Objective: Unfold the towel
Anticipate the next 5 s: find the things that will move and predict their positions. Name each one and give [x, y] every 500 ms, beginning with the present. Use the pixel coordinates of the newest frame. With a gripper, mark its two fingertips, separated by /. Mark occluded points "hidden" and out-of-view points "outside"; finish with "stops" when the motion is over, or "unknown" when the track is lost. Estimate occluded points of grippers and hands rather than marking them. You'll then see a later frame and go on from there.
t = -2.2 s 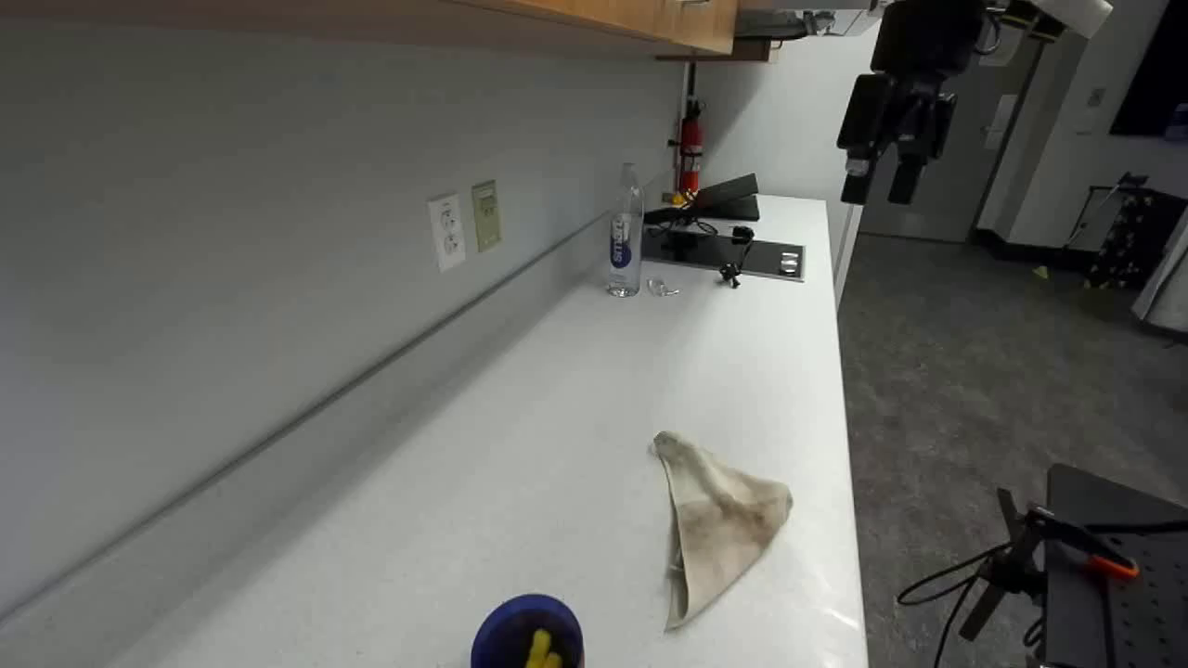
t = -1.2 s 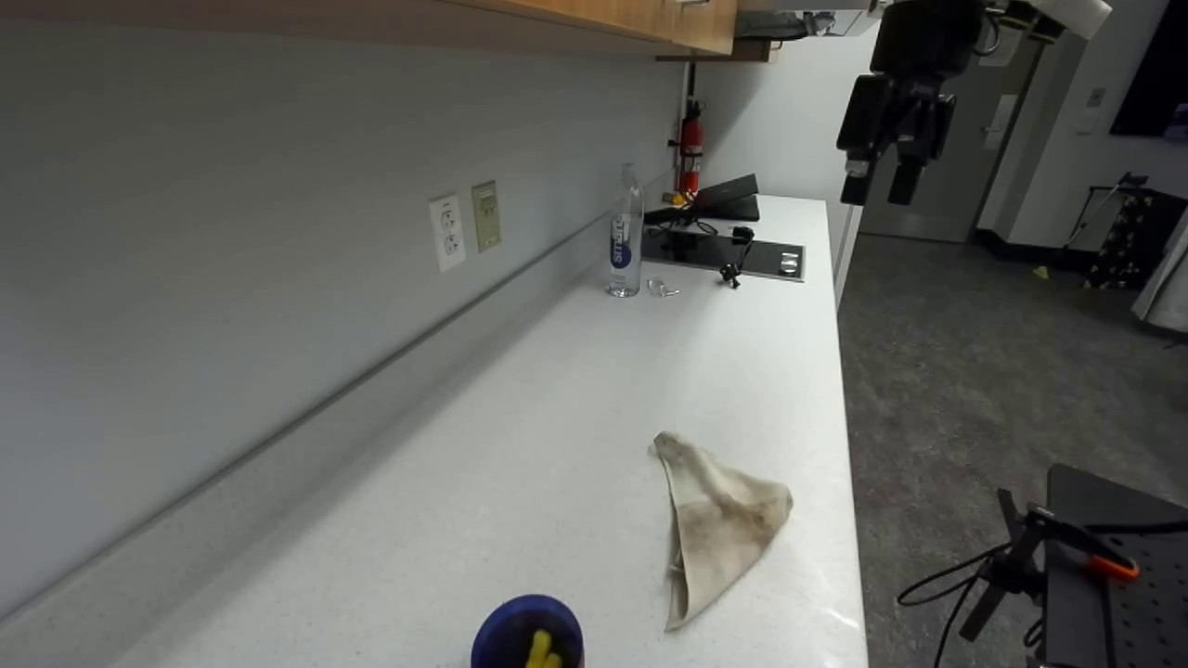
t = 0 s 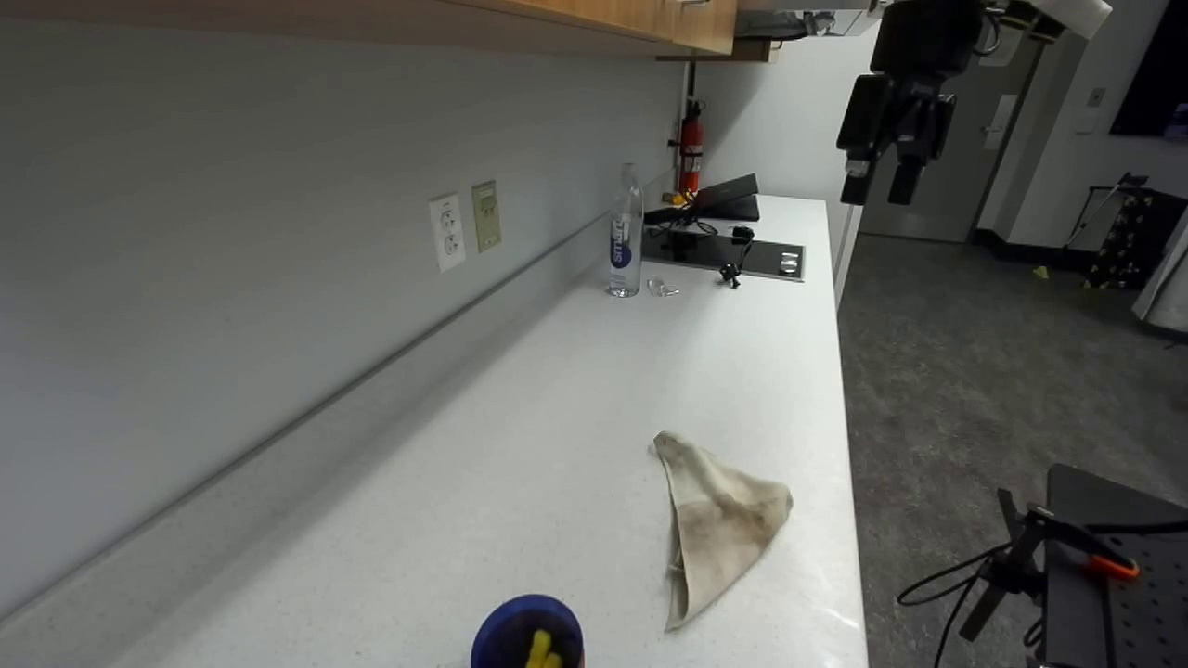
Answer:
gripper: [899, 202]/[855, 203] [899, 202]/[855, 203] [900, 217]/[857, 222] [865, 263]/[825, 276] [811, 326]/[778, 356] [801, 336]/[770, 369] [773, 335]/[740, 365] [727, 369]/[692, 399] [718, 404]/[684, 436] [719, 403]/[684, 433] [700, 413]/[664, 441]

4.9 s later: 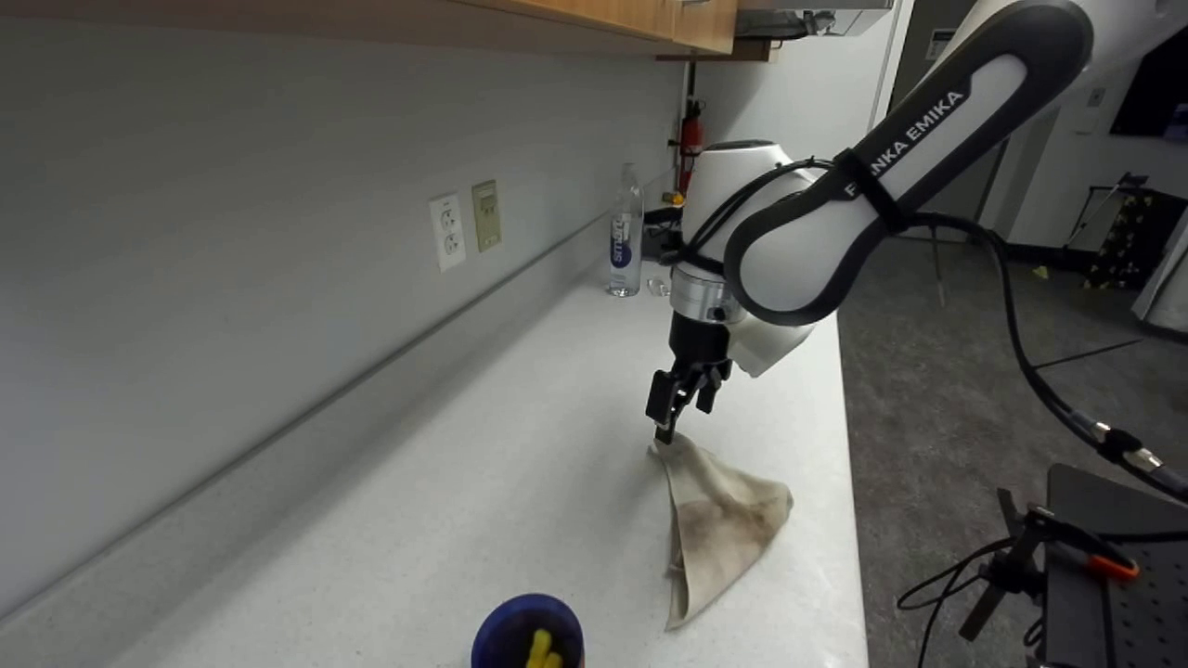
stained beige towel: [718, 520] [718, 520] [718, 520] [702, 511] [685, 502] [689, 508] [717, 525] [757, 546] [772, 563] stops
gripper: [703, 411]/[666, 439] [688, 432]/[656, 456] [670, 445]/[661, 452] [641, 426]/[640, 427] [603, 388]/[602, 389] [675, 428]/[673, 429] [784, 508]/[783, 510] [847, 542]/[846, 544] [889, 570]/[888, 572] [911, 562]/[896, 585] [895, 515]/[857, 569]

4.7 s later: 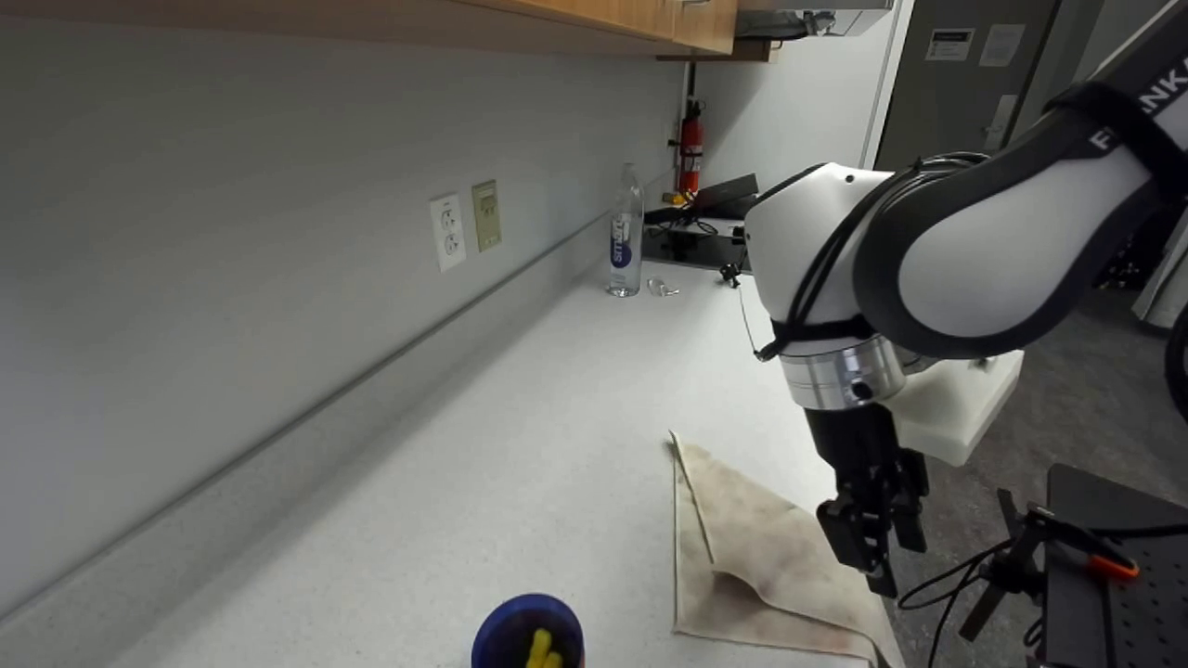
gripper: [913, 547]/[887, 587] [853, 483]/[813, 537] [788, 469]/[750, 517] [777, 515]/[748, 573] [767, 540]/[750, 611] [752, 552]/[748, 625] [735, 551]/[735, 578] [732, 533]/[729, 573] [736, 515]/[727, 569] [738, 537]/[736, 547] [749, 523]/[741, 554]

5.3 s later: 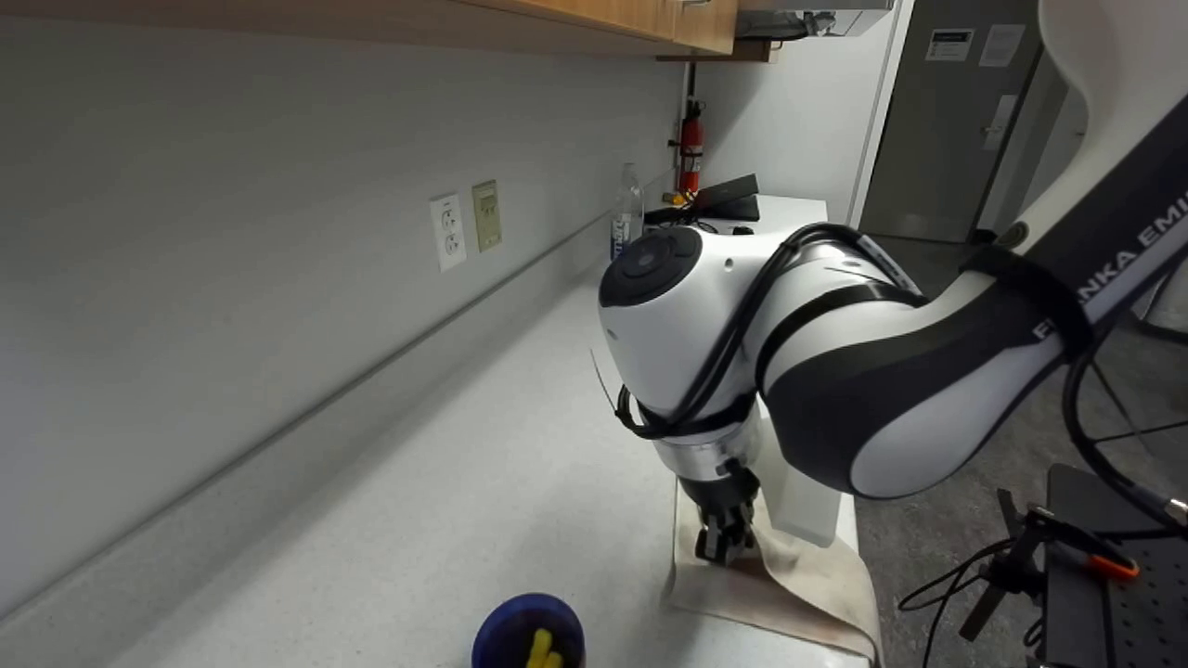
stained beige towel: [767, 557] [765, 555] [772, 540] [781, 532] [782, 531] [776, 534] [776, 534] [776, 534] [776, 534] [774, 534] [765, 528]
gripper: [744, 532]/[742, 539] [745, 497]/[744, 498] [794, 419]/[793, 420] [843, 402]/[842, 403] [855, 404]/[846, 411] [849, 391]/[812, 422] [796, 414]/[760, 457] [779, 457]/[769, 478] [749, 500]/[749, 501] [730, 511]/[730, 512] [705, 496]/[705, 496]

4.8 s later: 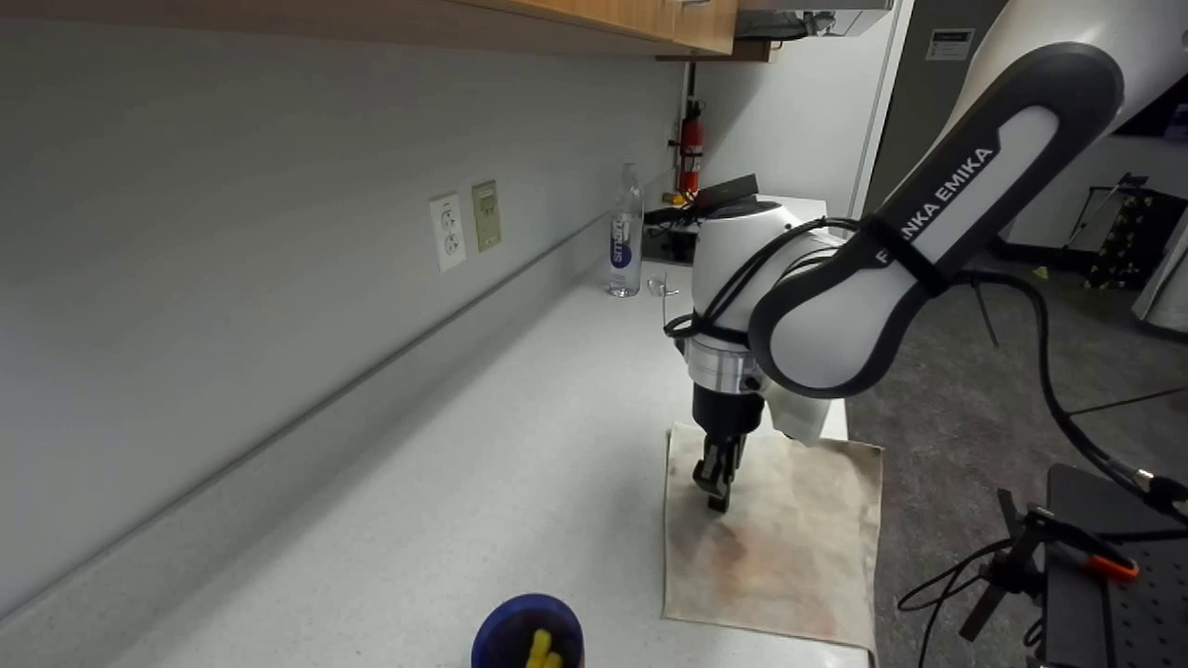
stained beige towel: [772, 533] [753, 522] [736, 512] stops
gripper: [719, 506]/[719, 506] [674, 477]/[674, 477] [632, 458]/[632, 459] [620, 460]/[620, 460] [648, 453]/[648, 454] [690, 416]/[690, 417] [705, 395]/[701, 402] [693, 371]/[678, 403] [701, 356]/[683, 397] stops

